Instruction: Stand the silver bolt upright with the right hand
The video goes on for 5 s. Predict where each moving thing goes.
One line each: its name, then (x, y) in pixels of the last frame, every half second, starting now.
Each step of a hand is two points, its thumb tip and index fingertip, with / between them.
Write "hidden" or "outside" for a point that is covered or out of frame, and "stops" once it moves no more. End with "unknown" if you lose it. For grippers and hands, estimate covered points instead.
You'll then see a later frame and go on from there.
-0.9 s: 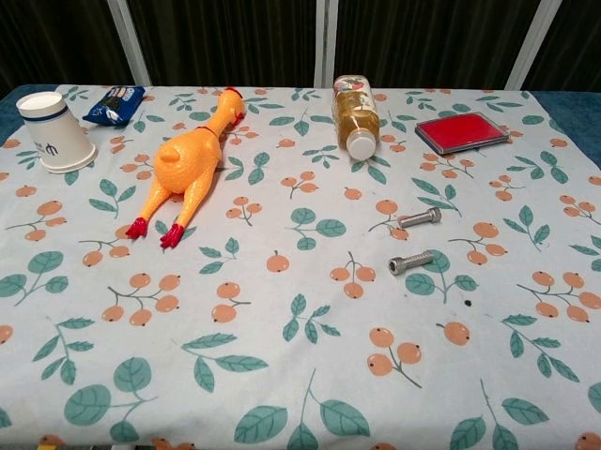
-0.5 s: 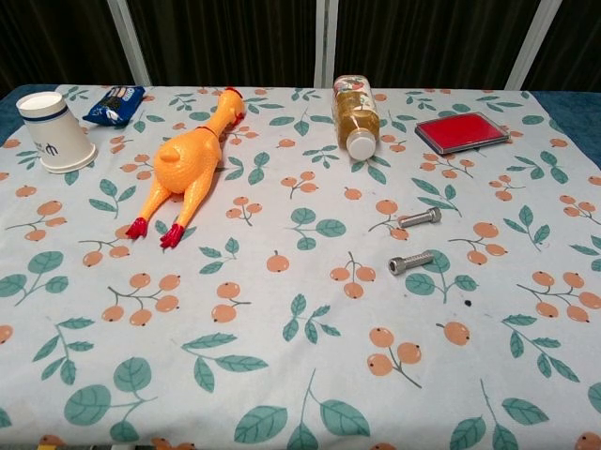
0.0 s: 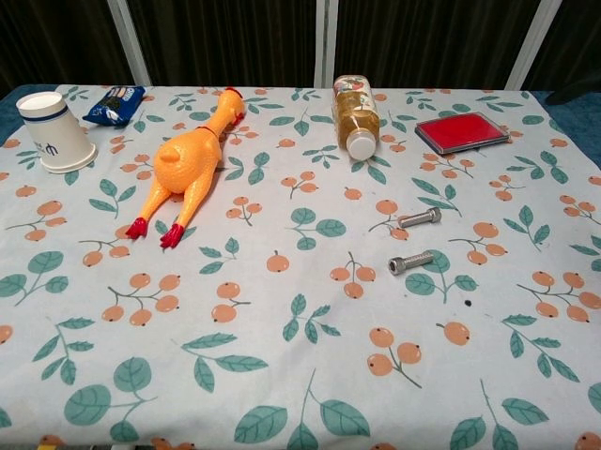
silver bolt: (410, 263) (410, 263) (410, 263) (410, 263) (408, 267) (407, 241) (390, 241) (381, 236) (378, 241) stops
silver robot hand with black fingers: (599, 155)/(548, 101) (471, 233)/(431, 202) (440, 259)/(410, 235) (439, 271)/(417, 252) (427, 257)/(413, 249) (423, 224)/(407, 221) (402, 221)/(384, 222) (393, 217)/(371, 218) (395, 226)/(350, 228) (400, 214)/(339, 210) (411, 179)/(368, 146)

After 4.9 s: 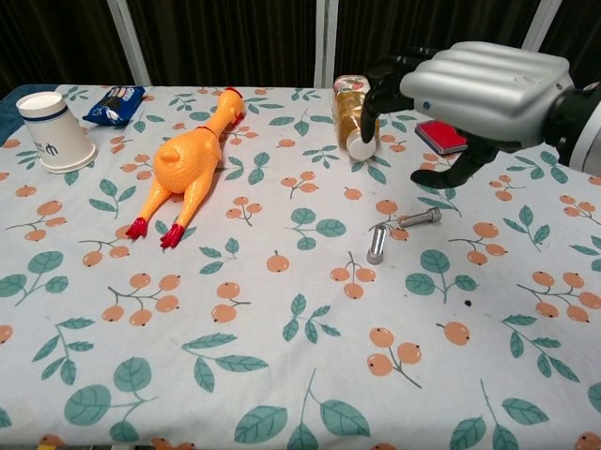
silver bolt: (421, 218) (421, 218) (420, 218) (419, 217) (418, 210) (421, 204) (415, 205) (419, 205) (423, 203) stops
silver robot hand with black fingers: (413, 176)/(366, 140) (401, 192)/(377, 172) (408, 214)/(388, 198) (413, 229)/(397, 218) (411, 220)/(400, 213) (417, 206)/(406, 195) (418, 201)/(408, 190) (423, 194)/(411, 188) (439, 177)/(416, 162) (454, 159)/(421, 130) outside

